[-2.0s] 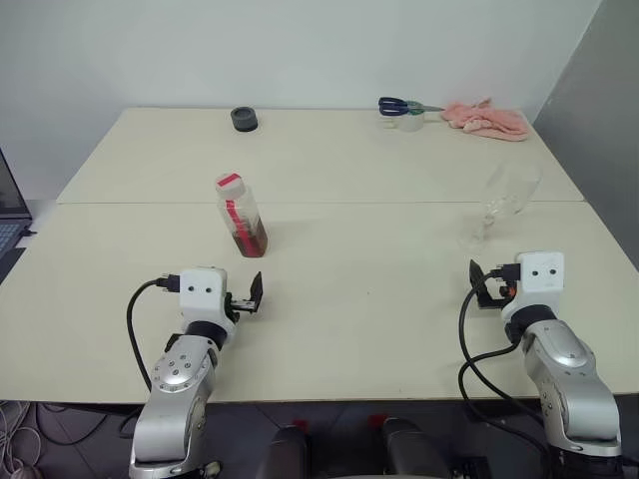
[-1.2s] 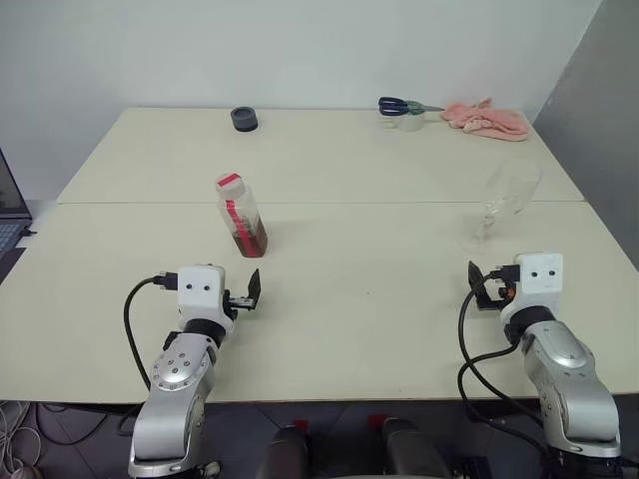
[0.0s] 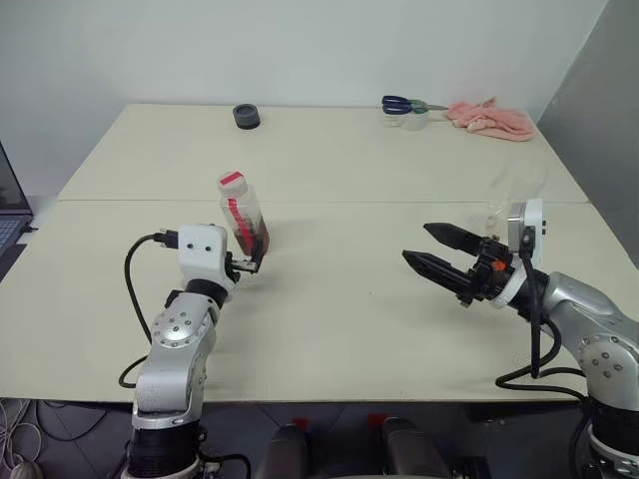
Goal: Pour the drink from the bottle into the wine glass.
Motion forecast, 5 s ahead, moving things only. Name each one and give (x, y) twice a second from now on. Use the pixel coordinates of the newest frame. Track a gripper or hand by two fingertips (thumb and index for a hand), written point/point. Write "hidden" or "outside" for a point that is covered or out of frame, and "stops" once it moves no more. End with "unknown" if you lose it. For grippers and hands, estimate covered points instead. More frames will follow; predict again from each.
clear drink bottle with red tape: (244, 218) (244, 218) (244, 218) (244, 218) (244, 218) (243, 217) (317, 224) (359, 226) (368, 222) (370, 224) (372, 227)
bottle cap with red stripe: (232, 182) (232, 182) (232, 182) (232, 182) (232, 182) (232, 181) (316, 183) (364, 184) (374, 182) stops
left gripper: (205, 237)/(262, 237) (208, 219)/(263, 219) (210, 208)/(263, 207) (213, 199)/(264, 198) (219, 194)/(259, 193) (220, 193)/(257, 191) (307, 195)/(338, 203) (358, 200)/(382, 217) (369, 199)/(392, 216) (373, 199)/(396, 217) (378, 199)/(401, 218)
right gripper: (402, 252)/(423, 226) (403, 250)/(425, 224) (403, 248)/(427, 223) (404, 246)/(430, 223) (406, 244)/(433, 221) (405, 232)/(433, 209) (373, 204)/(405, 180) (349, 198)/(383, 174) (345, 187)/(372, 167) (360, 189)/(376, 168) (377, 203)/(385, 172)

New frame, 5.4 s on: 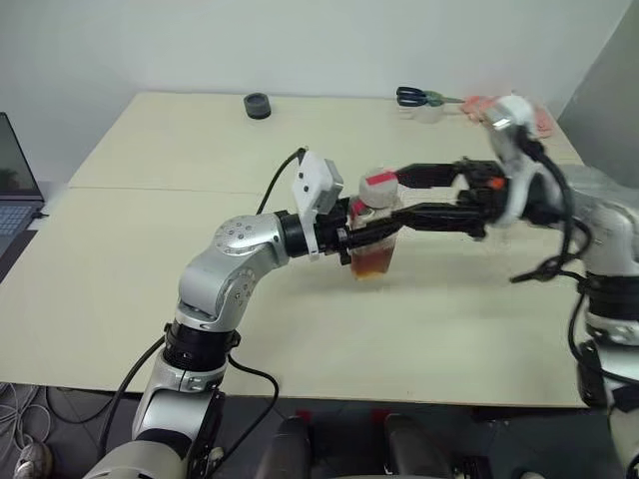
clear drink bottle with red tape: (374, 230) (378, 219) (380, 216) (377, 215) (357, 212) (374, 219) (382, 220) (382, 218) (373, 210) (376, 220) (385, 226)
bottle cap with red stripe: (379, 186) (382, 173) (384, 169) (382, 169) (357, 167) (377, 174) (386, 175) (386, 173) (375, 163) (378, 173) (386, 181)
left gripper: (381, 199)/(405, 220) (385, 192)/(409, 211) (386, 190)/(410, 208) (382, 188)/(406, 206) (363, 184)/(387, 202) (380, 191)/(404, 211) (388, 192)/(412, 212) (388, 191)/(413, 211) (381, 181)/(406, 202) (385, 190)/(410, 211) (392, 197)/(417, 218)
right gripper: (390, 215)/(392, 175) (370, 186)/(400, 156) (356, 174)/(389, 148) (365, 167)/(385, 148) (349, 171)/(348, 145) (364, 183)/(381, 145) (357, 183)/(391, 145) (357, 176)/(387, 151) (355, 169)/(366, 145) (352, 188)/(351, 150) (377, 196)/(397, 152)

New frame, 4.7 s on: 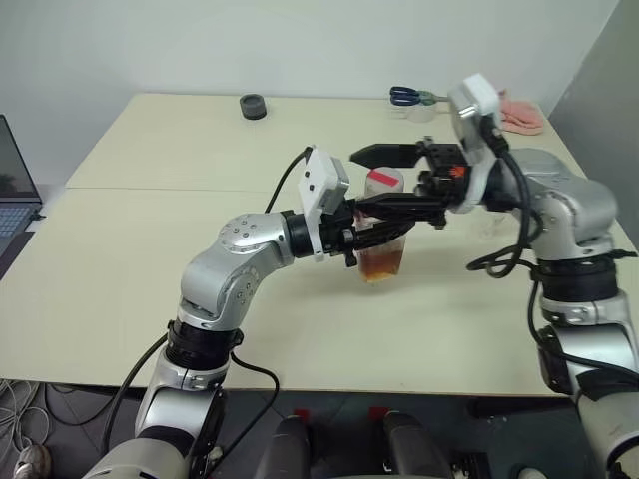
bottle cap with red stripe: (384, 185) (387, 178) (387, 173) stops
right gripper: (353, 204)/(349, 158) (369, 190)/(395, 149) (360, 182)/(395, 146) (367, 182)/(401, 147) (373, 181)/(406, 146) (378, 180)/(409, 145) (376, 183)/(405, 146) (377, 182)/(408, 147) (384, 181)/(416, 145) (383, 185)/(413, 149) (371, 183)/(395, 150)

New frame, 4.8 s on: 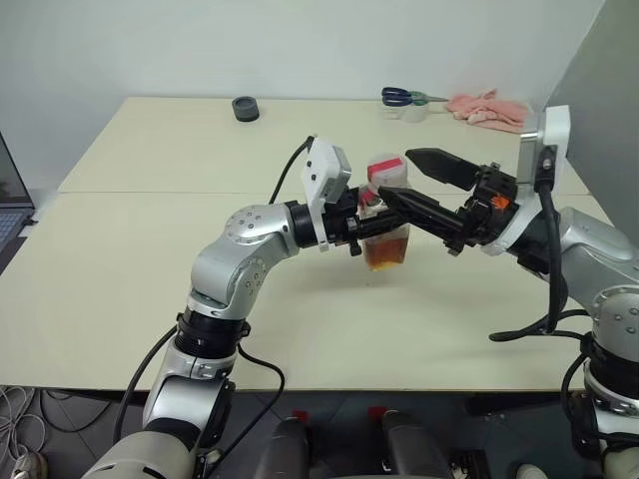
clear drink bottle with red tape: (384, 218) (383, 217) (379, 199) (382, 211) (388, 215) (389, 215) (356, 206) (279, 185) (235, 182) (229, 199) (228, 199)
bottle cap with red stripe: (386, 171) (386, 170) (381, 147) (439, 142) (471, 228) (481, 290) stops
left gripper: (391, 190)/(417, 211) (390, 189)/(416, 210) (385, 171)/(412, 191) (390, 183)/(416, 204) (396, 189)/(422, 209) (397, 189)/(424, 209) (358, 181)/(386, 196) (263, 161)/(298, 165) (209, 158)/(247, 155) (203, 178)/(242, 176) (208, 188)/(262, 190)
right gripper: (378, 189)/(405, 152) (360, 175)/(378, 149) (356, 150)/(372, 126) (416, 143)/(439, 123) (450, 222)/(478, 213) (455, 270)/(491, 255) (437, 246)/(467, 215) (397, 232)/(421, 190) (371, 218)/(389, 170) (369, 215)/(388, 168) (378, 217)/(400, 175)

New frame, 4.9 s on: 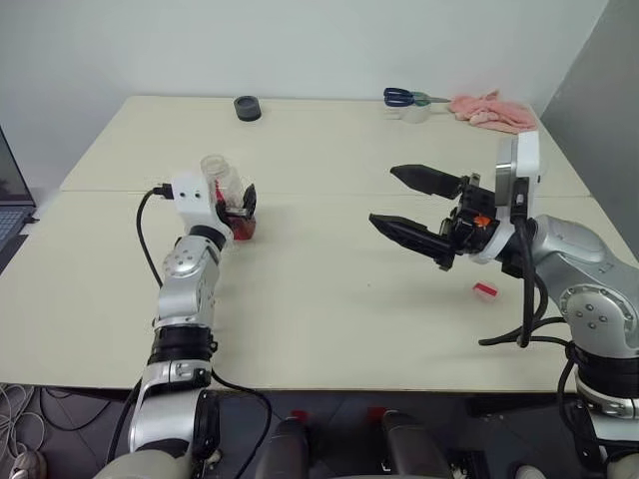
clear drink bottle with red tape: (229, 199) (226, 201) (223, 203) (224, 202) (226, 202) (219, 204) (220, 203) (225, 202) (224, 202) (221, 203) (217, 204)
clear wine glass: hidden hidden (496, 195) (499, 195) (501, 194) (464, 182) (369, 189) (338, 193) (337, 187) (319, 185) (301, 183)
left gripper: (198, 184)/(254, 183) (248, 205)/(294, 222) (298, 226)/(335, 261) (320, 235)/(352, 273) (324, 237)/(360, 273) (310, 255)/(348, 287) (234, 302)/(282, 320) (193, 307)/(248, 319) (199, 291)/(253, 305) (205, 285)/(257, 299) (211, 278)/(262, 292)
right gripper: (369, 215)/(389, 170) (411, 226)/(441, 195) (453, 237)/(493, 220) (466, 227)/(502, 222) (469, 220)/(490, 219) (440, 204)/(453, 204) (360, 214)/(371, 210) (335, 218)/(344, 214) (342, 213)/(356, 206) (339, 213)/(360, 201) (335, 214)/(363, 197)

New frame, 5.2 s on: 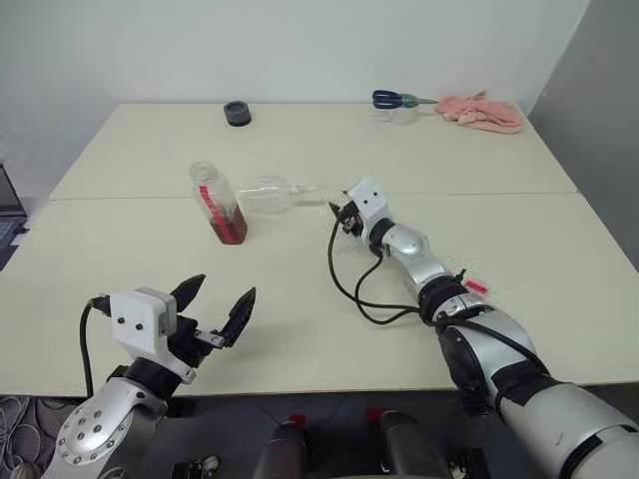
clear wine glass: (281, 196) (287, 190) (292, 187) (289, 188) (289, 188) (349, 207) stops
left gripper: (206, 274)/(255, 286) (205, 281)/(254, 292) (206, 289)/(255, 298) (206, 291)/(256, 300) (205, 292)/(256, 301) (202, 290)/(254, 299) (206, 284)/(257, 294) (213, 283)/(264, 294) stops
right gripper: (329, 202)/(344, 191) (369, 191)/(376, 188) (329, 206)/(354, 173) (335, 213)/(360, 182) (341, 221)/(368, 191) (343, 221)/(370, 192) (358, 219)/(377, 181) (358, 230)/(358, 195) (376, 225)/(377, 185) (365, 216)/(365, 200) (365, 213)/(365, 201)
human hand: outside outside outside outside (338, 183)/(326, 182) (403, 197)/(389, 195) (493, 190)/(478, 188) outside outside outside outside

